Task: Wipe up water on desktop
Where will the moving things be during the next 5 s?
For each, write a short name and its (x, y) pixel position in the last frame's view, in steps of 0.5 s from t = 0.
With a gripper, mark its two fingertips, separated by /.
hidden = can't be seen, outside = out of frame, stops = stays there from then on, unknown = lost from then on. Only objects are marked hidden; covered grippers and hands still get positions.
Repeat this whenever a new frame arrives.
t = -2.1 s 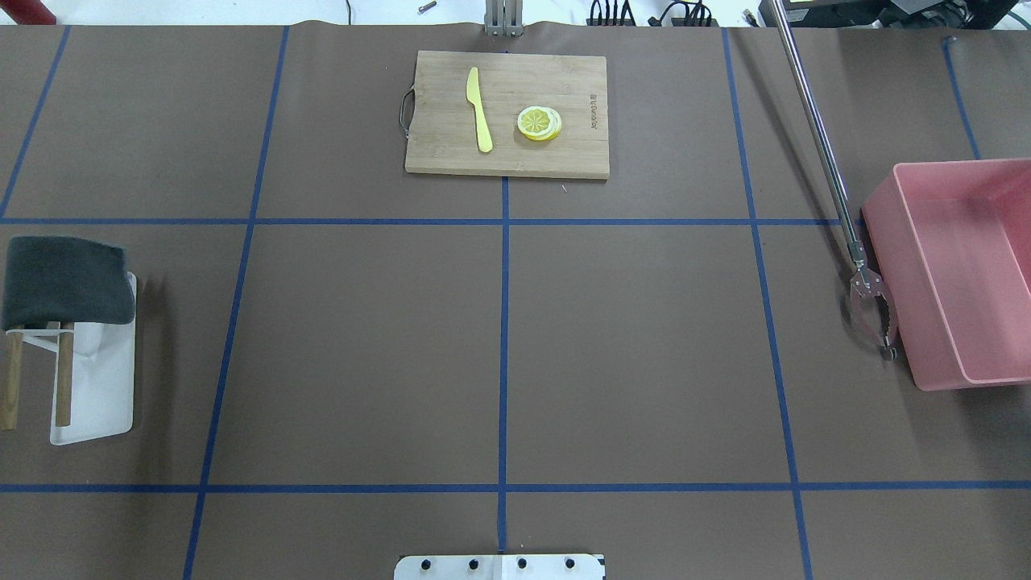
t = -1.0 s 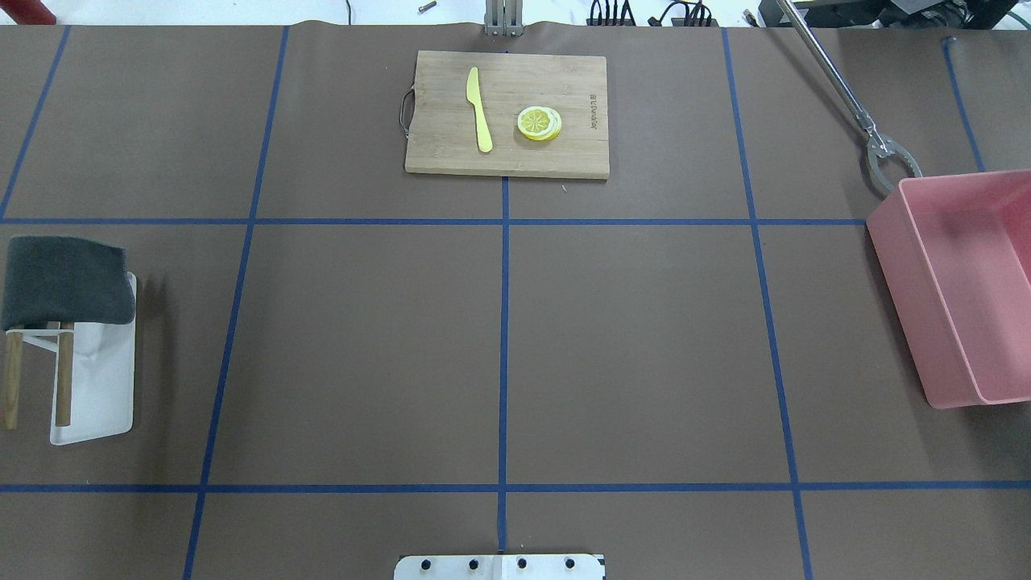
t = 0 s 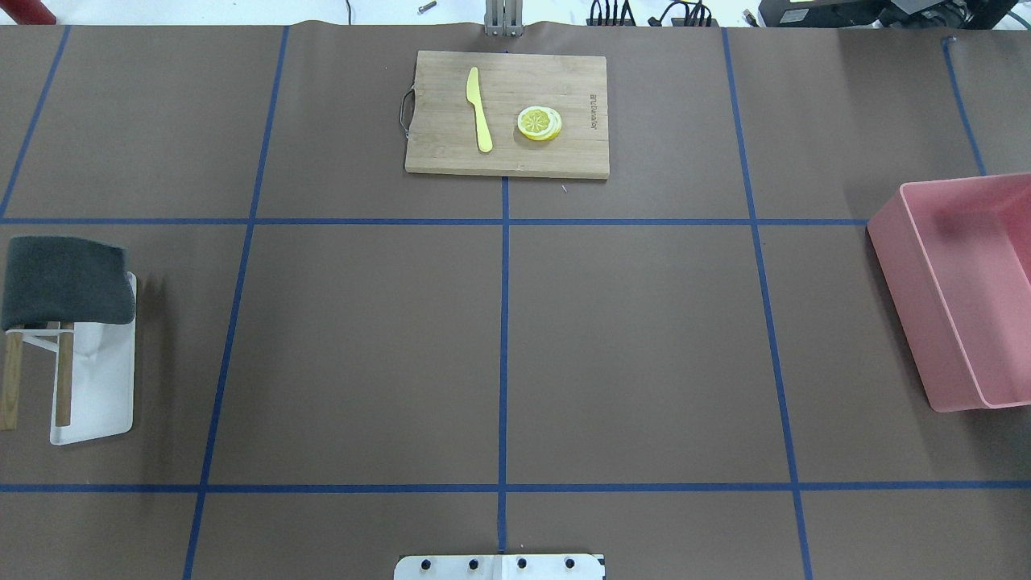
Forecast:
dark gray cloth: (66, 282) (66, 282) (66, 282) (66, 282) (66, 282) (66, 282) (66, 282) (65, 281) (63, 276) (59, 266) (56, 234)
robot's left gripper: outside outside outside outside/(18, 271) outside/(18, 275) outside/(17, 276) (1, 277)/(17, 277) (8, 276)/(14, 276) (11, 274)/(12, 274) (9, 272)/(9, 272) (7, 217)/(7, 217)

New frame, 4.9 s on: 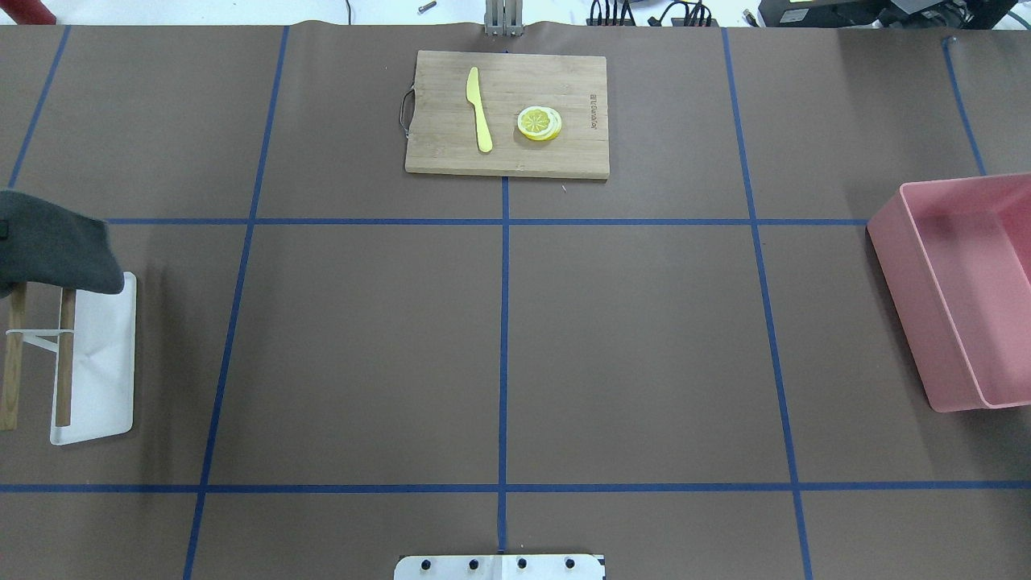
dark gray cloth: (53, 245) (80, 179) (150, 122) (244, 115) (335, 137) (426, 171) (461, 197) (484, 234) (493, 252) (495, 253) (496, 282)
robot's left gripper: (5, 229)/(6, 229) (41, 151)/(42, 151) (115, 91)/(116, 90) (218, 79)/(218, 78) (311, 96)/(311, 96) (407, 126)/(408, 125) (445, 151)/(445, 150) (470, 192)/(470, 191) (487, 220)/(487, 219) (483, 223)/(483, 223) (474, 219)/(476, 217)
robot's right gripper: outside outside (957, 191)/(1009, 165) (766, 181)/(812, 154) (610, 211)/(663, 180) (529, 258)/(585, 222) (495, 279)/(549, 242) (496, 277)/(547, 240) (497, 276)/(545, 240) (520, 256)/(525, 252) (529, 243)/(531, 242)

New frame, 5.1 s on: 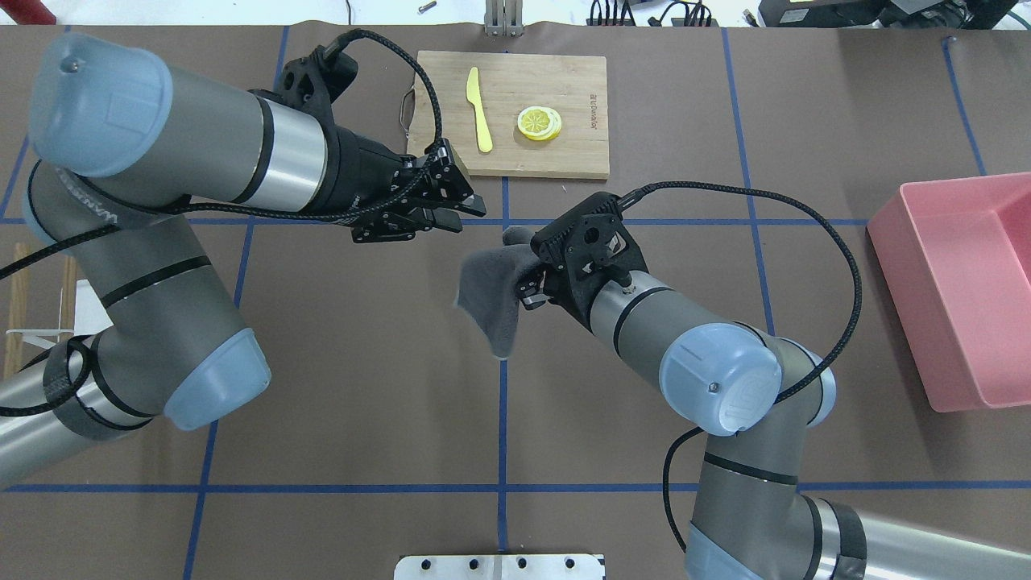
dark gray cloth: (496, 285) (539, 246) (586, 221) (670, 222) (748, 245) (732, 270) (716, 295) (670, 311) (597, 319) (526, 327) (615, 329)
robot's left gripper: (466, 216)/(474, 211) (340, 167)/(396, 137) (184, 101)/(247, 103) outside/(39, 98) outside outside outside stops
robot's right gripper: (531, 240)/(532, 238) (555, 209)/(557, 208) (611, 185)/(613, 184) (695, 188)/(697, 187) (799, 222)/(800, 221) (886, 264)/(888, 263) (815, 277)/(817, 276) (663, 310)/(665, 309) (536, 307)/(538, 307) (537, 332)/(539, 332) (665, 347)/(666, 347)

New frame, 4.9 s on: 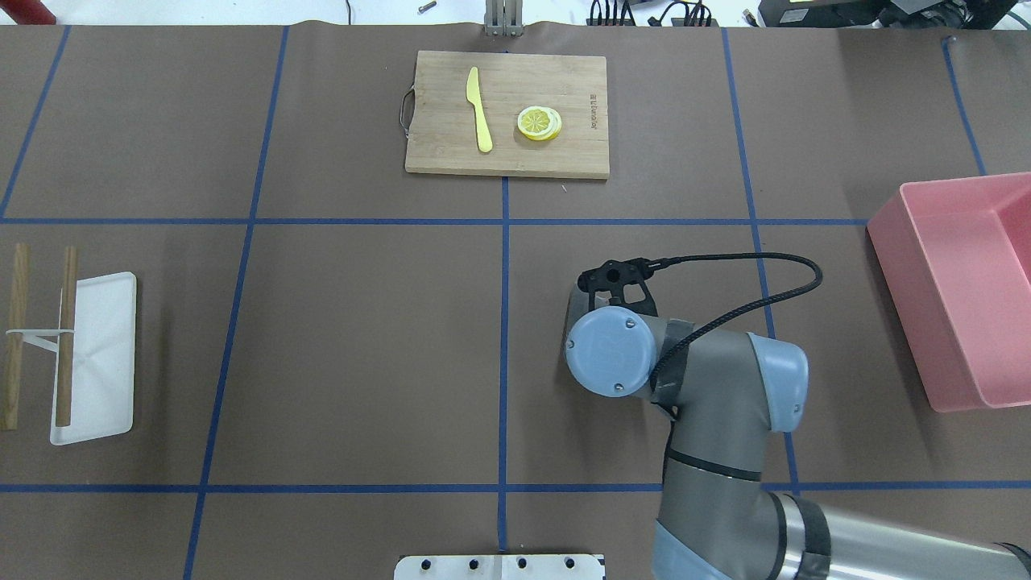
dark gray cloth: (599, 327) (685, 338) (702, 335) (629, 326) (538, 319) (525, 323) (584, 314) (691, 317) (734, 313) (702, 309) (569, 313)
robot's right gripper: (644, 347)/(645, 346) (759, 352)/(761, 352) (765, 346)/(767, 346) (653, 328)/(655, 328) (544, 312)/(545, 312) (533, 319)/(535, 319) (630, 326)/(632, 326) (760, 329)/(762, 328) (828, 316)/(830, 316) (723, 289)/(724, 288) (579, 306)/(581, 306)

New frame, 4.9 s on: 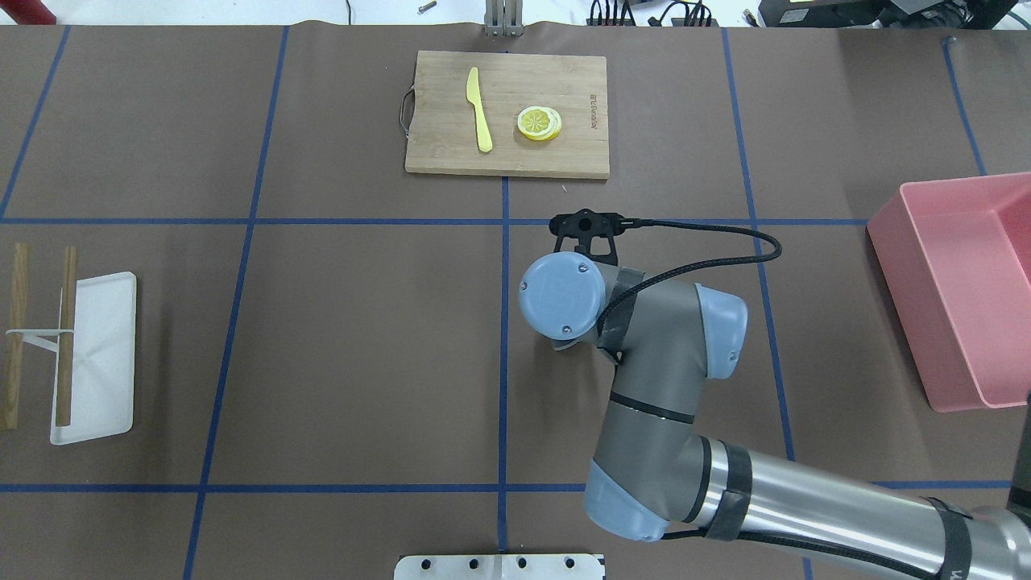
dark gray cloth: (570, 311) (560, 324) (628, 321) (695, 316) (714, 312) (673, 300) (567, 289) (527, 273) (645, 256) (835, 264) (981, 274)
robot's right gripper: (601, 300)/(603, 300) (575, 325)/(576, 325) (660, 327)/(662, 326) (787, 318)/(789, 318) (825, 307)/(827, 307) (711, 272)/(712, 272) (581, 272)/(583, 272) (554, 263)/(555, 263) (686, 245)/(688, 245) (877, 258)/(879, 258) outside

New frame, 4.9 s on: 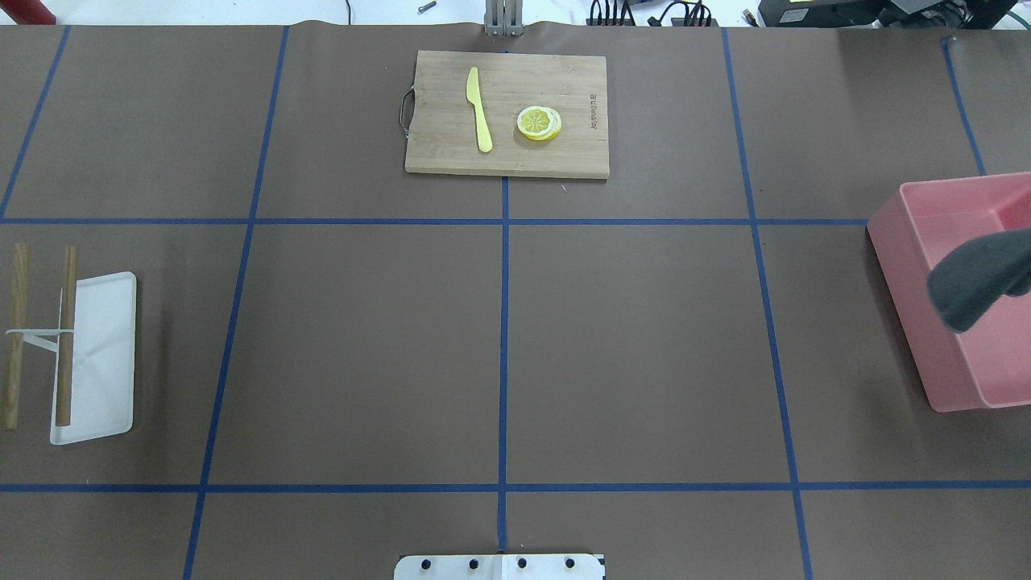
dark gray cloth: (981, 274) hidden hidden (1013, 327) (996, 337) stops

